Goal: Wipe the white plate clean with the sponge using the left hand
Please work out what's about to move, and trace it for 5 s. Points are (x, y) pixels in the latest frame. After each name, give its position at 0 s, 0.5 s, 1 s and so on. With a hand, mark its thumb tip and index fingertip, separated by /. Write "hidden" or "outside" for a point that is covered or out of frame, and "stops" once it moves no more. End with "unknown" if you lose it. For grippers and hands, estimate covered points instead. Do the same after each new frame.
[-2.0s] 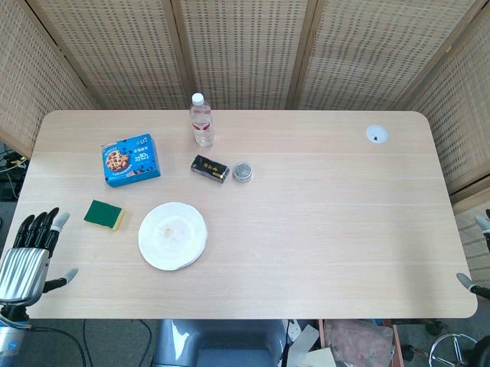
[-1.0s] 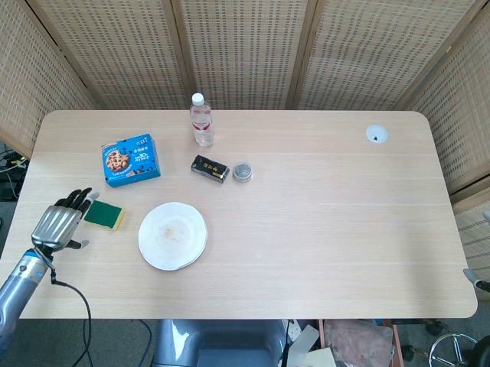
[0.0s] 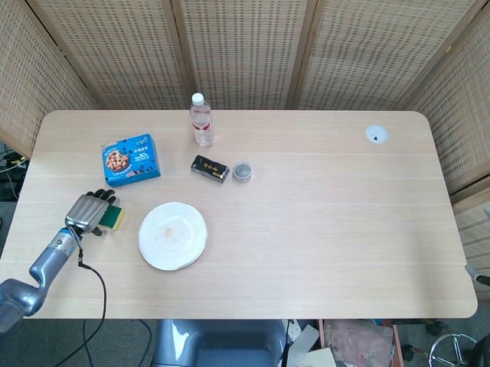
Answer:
green and yellow sponge: (104, 215) (104, 215) (106, 216) (132, 216) (164, 228) (170, 232) (173, 233) (169, 226) (162, 229) (168, 237) (170, 234)
left robot hand: (105, 232)/(119, 200) (103, 230)/(114, 202) (103, 229)/(113, 203) (132, 230)/(138, 203) (162, 242)/(169, 215) (169, 244)/(175, 220) (173, 246)/(177, 221) (167, 239)/(174, 213) (160, 242)/(170, 218) (165, 249)/(175, 225) (167, 246)/(177, 222)

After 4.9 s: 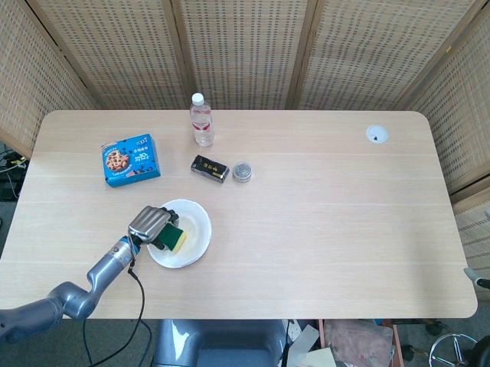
green and yellow sponge: (170, 236) (171, 226) (182, 233) (183, 229) (189, 226) (192, 230) (194, 233) (182, 222) (181, 229) (186, 232) (191, 228)
white plate: (178, 233) (180, 231) (180, 231) (182, 229) (183, 229) (183, 229) (183, 229) (184, 229) (185, 229) (191, 231) (193, 232)
left robot hand: (167, 248)/(177, 225) (168, 239)/(179, 216) (179, 245)/(189, 223) (179, 241)/(190, 218) (186, 239)/(197, 215) (189, 242)/(199, 219) (191, 245)/(200, 222) (181, 235)/(189, 210) (179, 241)/(187, 217) (183, 244)/(192, 220) (189, 240)/(197, 217)

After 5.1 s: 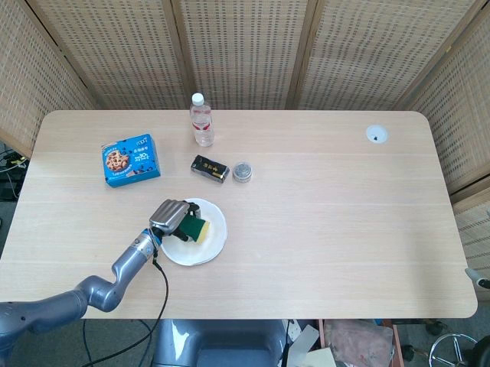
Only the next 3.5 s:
green and yellow sponge: (192, 227) (194, 232) (202, 227) (206, 235) (194, 225) (144, 211) (114, 209) (121, 197)
left robot hand: (191, 239)/(198, 216) (192, 245)/(200, 221) (201, 240)/(209, 216) (205, 248)/(212, 224) (194, 238)/(202, 212) (145, 225)/(151, 197) (114, 231)/(113, 194) (117, 234)/(110, 182)

